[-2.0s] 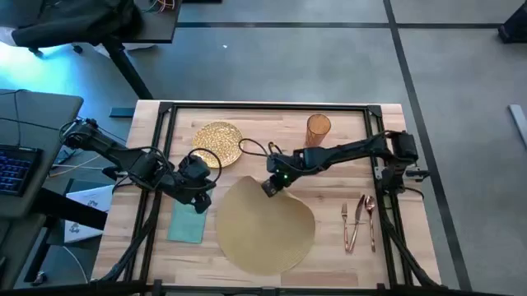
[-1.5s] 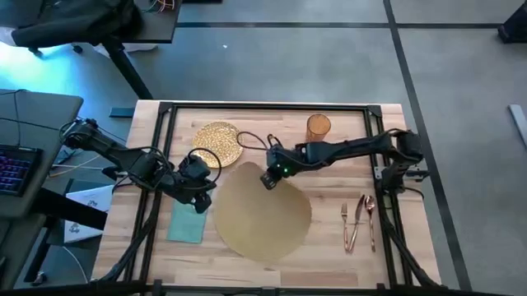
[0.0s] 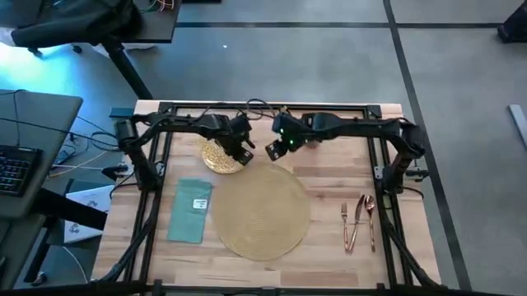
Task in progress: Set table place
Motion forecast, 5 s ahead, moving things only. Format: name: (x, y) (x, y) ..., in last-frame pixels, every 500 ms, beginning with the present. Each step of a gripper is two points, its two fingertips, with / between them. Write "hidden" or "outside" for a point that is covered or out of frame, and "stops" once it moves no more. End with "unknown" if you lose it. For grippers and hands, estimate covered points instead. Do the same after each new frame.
gold patterned plate: (226, 150) (228, 150) (228, 150) (228, 150) (228, 150) (231, 149) (243, 149) (257, 156) (263, 180) (266, 205) (267, 209)
left gripper: (245, 164)/(254, 148) (221, 155)/(229, 136) (218, 158)/(225, 138) (213, 151)/(220, 133) (209, 146)/(215, 131) (212, 146)/(217, 138) (221, 144)/(225, 137) (232, 149)/(235, 146) (239, 172)/(241, 169) (243, 194)/(246, 191) (245, 198)/(247, 195)
right gripper: (267, 152)/(273, 160) (251, 142)/(257, 150) (243, 137)/(248, 146) (254, 149)/(262, 157) (264, 158)/(273, 166) (269, 161)/(279, 169) (279, 158)/(288, 167) (304, 135)/(312, 148) (310, 132)/(318, 145) (312, 132)/(319, 145) (316, 128)/(322, 141)

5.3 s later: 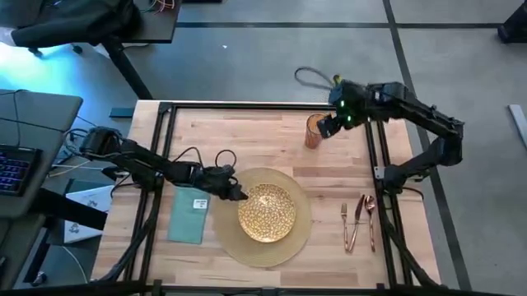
amber cup: (317, 131) (317, 131) (299, 130) (281, 130) (257, 139) (233, 155) (227, 160) stops
left gripper: (245, 200)/(248, 197) (243, 195)/(245, 192) (238, 182)/(241, 179) (234, 170)/(236, 166) (230, 162)/(233, 159) (228, 162)/(231, 159) (228, 163)/(231, 160) (221, 169)/(224, 165) (204, 186)/(209, 180) (187, 202)/(194, 195) (189, 205)/(195, 200)
right gripper: (318, 126)/(324, 138) (315, 118)/(319, 123) (299, 120)/(303, 125) (283, 122)/(287, 127) (261, 129)/(265, 134) (238, 142)/(241, 147) (231, 143)/(235, 150) (237, 140)/(243, 151) (257, 142)/(264, 152) (276, 144)/(285, 153) (277, 149)/(288, 158)

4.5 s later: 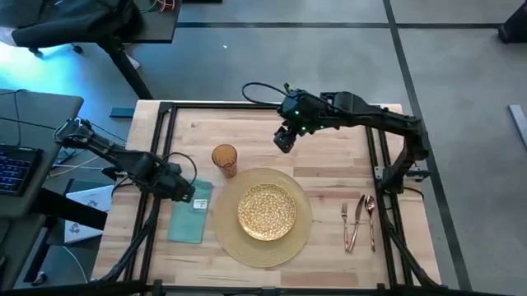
teal napkin: (189, 210) (189, 210) (190, 211) (196, 214) (217, 218) (226, 216) (236, 214) (226, 219) (223, 220) (220, 222) (218, 222)
left gripper: (187, 202)/(194, 195) (189, 205)/(195, 200) (192, 208)/(197, 204) (198, 210)/(202, 207) (211, 213)/(214, 210) (216, 212)/(219, 209) (221, 211)/(224, 208) (216, 226)/(220, 222) (216, 228)/(219, 224) (213, 228)/(218, 222) (206, 225)/(215, 217)
right gripper: (276, 144)/(285, 153) (277, 149)/(288, 158) (279, 152)/(290, 161) (279, 153)/(291, 162) (277, 152)/(290, 161) (277, 152)/(289, 161) (277, 151)/(288, 160) (277, 151)/(288, 160) (276, 151)/(288, 160) (277, 152)/(288, 161) (289, 173)/(301, 182)

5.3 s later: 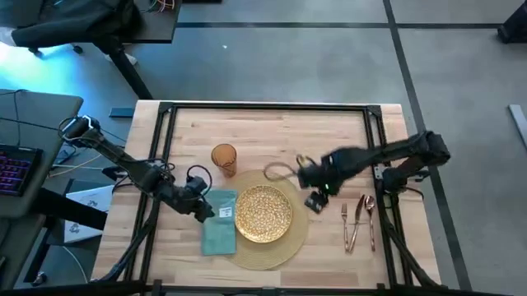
copper fork: (345, 226) (345, 226) (334, 225) (308, 224) (276, 224) (235, 227) (220, 226) (221, 222) stops
left gripper: (202, 222)/(214, 215) (198, 225)/(213, 217) (193, 225)/(210, 217) (186, 221)/(208, 216) (180, 218)/(205, 214) (175, 216)/(203, 211) (173, 214)/(203, 210) (174, 214)/(203, 210) (177, 214)/(204, 211) (191, 217)/(209, 212) (207, 222)/(217, 214)
right gripper: (306, 206)/(318, 214) (322, 219)/(333, 224) (323, 226)/(332, 228) (302, 221)/(307, 224) (273, 219)/(275, 222) (233, 222)/(235, 225) (218, 218)/(221, 221) (219, 215)/(223, 218) (226, 210)/(234, 216) (253, 204)/(262, 213) (282, 207)/(292, 216)

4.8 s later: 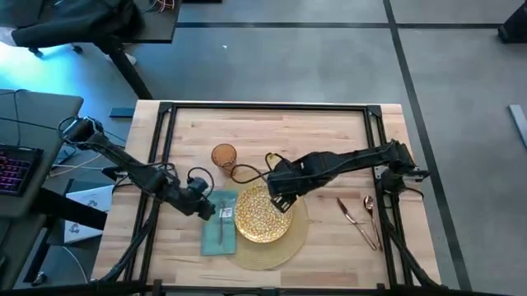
copper knife: (356, 223) (356, 223) (356, 223) (356, 223) (356, 223) (352, 224) (333, 229) (318, 234) (320, 238) stops
left gripper: (206, 220)/(216, 212) (210, 225)/(220, 217) (213, 230)/(224, 223) (216, 234)/(228, 227) (216, 234)/(229, 227) (216, 234)/(231, 228) (215, 235)/(231, 228) (215, 235)/(230, 229) (214, 236)/(230, 230) (217, 236)/(229, 231) (221, 235)/(228, 232)
right gripper: (273, 204)/(283, 213) (295, 211)/(305, 219) (316, 218)/(326, 226) (335, 224)/(344, 231) (340, 225)/(348, 230) (341, 226)/(348, 230) (327, 228)/(332, 231) (316, 232)/(321, 236) (321, 246)/(331, 252) (318, 246)/(327, 247) (313, 242)/(318, 236)

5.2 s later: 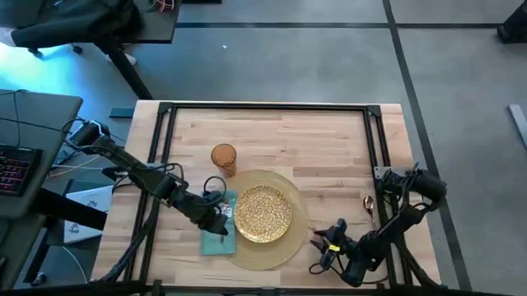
copper knife: (324, 237) (325, 235) (325, 232) (330, 225) (324, 229) (315, 227) (312, 225) (313, 227) (315, 226) (313, 219) (302, 214)
right gripper: (310, 241)/(315, 232) (319, 235)/(326, 226) (321, 235)/(325, 228) (329, 231)/(332, 227) (320, 230)/(323, 227) (316, 231)/(319, 228) (309, 236)/(314, 227) (309, 231)/(314, 224) (313, 228)/(316, 224) (313, 225)/(316, 222) (302, 223)/(305, 219)

